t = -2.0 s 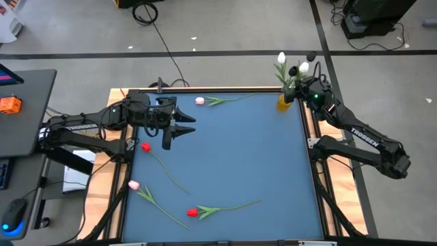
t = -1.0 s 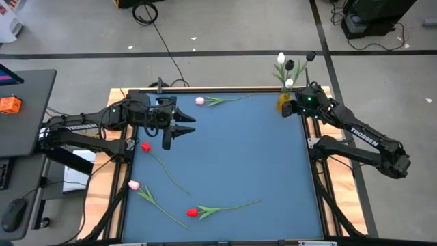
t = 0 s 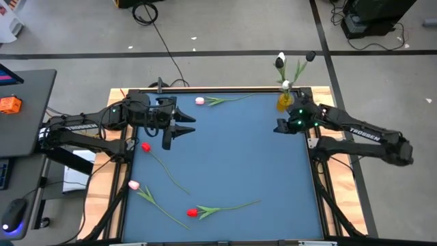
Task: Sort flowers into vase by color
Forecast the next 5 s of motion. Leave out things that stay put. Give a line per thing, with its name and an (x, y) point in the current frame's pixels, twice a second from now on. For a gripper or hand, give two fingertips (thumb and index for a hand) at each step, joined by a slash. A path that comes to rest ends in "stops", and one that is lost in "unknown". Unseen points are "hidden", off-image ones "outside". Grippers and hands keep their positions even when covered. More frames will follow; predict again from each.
robot's left gripper: (195, 121)/(195, 129) (195, 121)/(195, 129) (195, 120)/(195, 129) (195, 120)/(195, 129) (196, 116)/(196, 123) (198, 113)/(198, 120) (206, 117)/(208, 123) (204, 122)/(206, 128) (211, 124)/(212, 130) (214, 134)/(214, 141) (208, 143)/(208, 148)
robot's right gripper: (274, 132)/(276, 132) (256, 148)/(259, 148) (227, 147)/(229, 147) (209, 153)/(210, 151) (209, 159)/(210, 155) (215, 165)/(215, 160) (229, 148)/(231, 144) (242, 133)/(244, 129) (248, 133)/(251, 130) stops

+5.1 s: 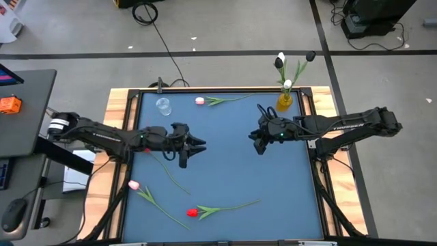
robot's left gripper: (206, 143)/(206, 148) (198, 127)/(200, 132) (198, 126)/(200, 131) (197, 129)/(199, 133) (198, 132)/(200, 137) (202, 136)/(203, 139) (201, 144)/(201, 144) (190, 134)/(190, 134) (185, 139)/(185, 140) (177, 139)/(177, 140) (174, 128)/(175, 133)
robot's right gripper: (249, 137)/(251, 134) (242, 148)/(243, 145) (240, 146)/(242, 143) (245, 151)/(246, 148) (246, 156)/(247, 154) (250, 169)/(250, 167) (236, 152)/(236, 151) (234, 151)/(234, 151) (227, 153)/(228, 153) (221, 155)/(222, 152) (217, 150)/(218, 145)

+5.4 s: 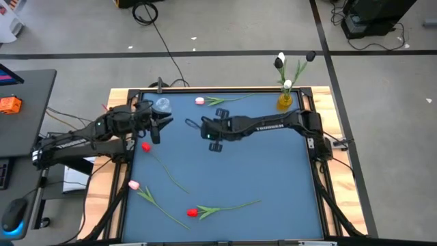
pink tulip: (221, 100) (221, 100) (221, 100) (221, 100) (221, 100) (222, 100) (223, 100) (212, 94) (204, 100) (199, 98) (195, 91)
human hand: outside outside (238, 244)/(245, 234) (241, 238)/(249, 227) (245, 233)/(252, 221) (245, 233)/(254, 222) (244, 238)/(254, 228) (241, 245)/(248, 239) outside outside outside
robot's left gripper: (171, 114)/(173, 119) (164, 99)/(167, 103) (166, 99)/(169, 102) (169, 101)/(172, 103) (170, 101)/(173, 104) (170, 101)/(173, 104) (170, 101)/(173, 104) (174, 108)/(176, 111) (175, 116)/(177, 120) (176, 115)/(178, 119) (175, 110)/(177, 114)
robot's right gripper: (213, 131)/(214, 126) (213, 113)/(214, 108) (221, 108)/(222, 103) (224, 103)/(225, 98) (226, 100)/(226, 96) (230, 104)/(230, 101) (229, 104)/(229, 104) (221, 101)/(221, 101) (211, 109)/(211, 109) (206, 110)/(206, 110) (203, 104)/(203, 104)

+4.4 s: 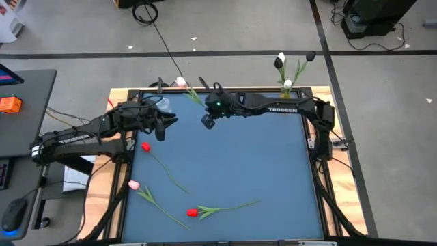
pink tulip: (199, 99) (196, 92) (192, 90) (188, 92) (183, 98) (179, 102) (176, 106) (174, 112) stops
robot's left gripper: (175, 115)/(177, 119) (175, 112)/(177, 115) (173, 106)/(177, 111) (173, 105)/(177, 110) (178, 102)/(180, 109) (184, 104)/(184, 107) (180, 109)/(180, 109) (178, 113)/(178, 114) (178, 116)/(178, 117) stops
robot's right gripper: (207, 110)/(207, 110) (203, 104)/(203, 104) (200, 102)/(200, 102) (194, 104)/(194, 104) (187, 112)/(187, 112) (187, 117)/(187, 117) (196, 114)/(197, 110) (236, 115)/(237, 113) (256, 124)/(256, 123) (261, 127)/(261, 126) (261, 126)/(261, 125)

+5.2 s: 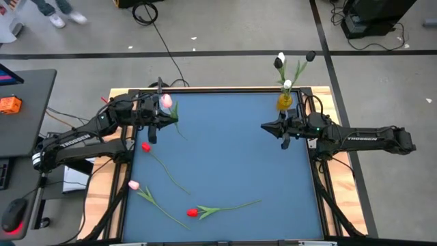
pink tulip: (174, 115) (163, 116) (154, 107) (148, 92) (156, 77) (154, 79) (151, 81) (146, 84) (142, 87) (139, 89) (139, 90)
robot's left gripper: (178, 120)/(178, 120) (166, 124)/(166, 124) (158, 111)/(158, 111) (151, 93)/(151, 93) (159, 80)/(159, 80) (159, 81)/(160, 81) (154, 83)/(156, 84) (150, 86)/(157, 88) (146, 88)/(152, 91) (141, 78)/(148, 83) (142, 70)/(147, 76)

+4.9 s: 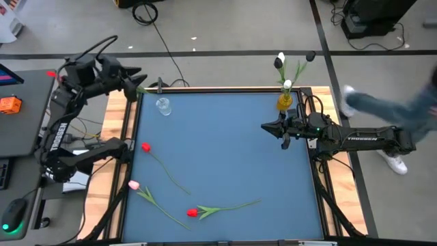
red tulip with leaves: (218, 209) (218, 209) (218, 209) (218, 209) (218, 209) (219, 208) (219, 207) (220, 206) (205, 176) (184, 137) (183, 133)
robot's left gripper: (141, 70)/(147, 76) (165, 70)/(168, 77) (195, 91)/(197, 99) (200, 123)/(203, 131) (190, 148)/(192, 156) (176, 169)/(176, 179) (174, 176)/(174, 186) (175, 170)/(177, 179) (167, 154)/(169, 163) (176, 147)/(176, 158) (190, 140)/(190, 148)
robot's right gripper: (261, 126)/(261, 125) (261, 126)/(261, 125) (261, 123)/(261, 123) (256, 126)/(256, 126) (231, 161)/(231, 161) (213, 201)/(214, 199) (217, 214)/(218, 207) (219, 208)/(219, 208) (207, 180)/(207, 180) (187, 143)/(187, 143) (184, 137)/(184, 137)

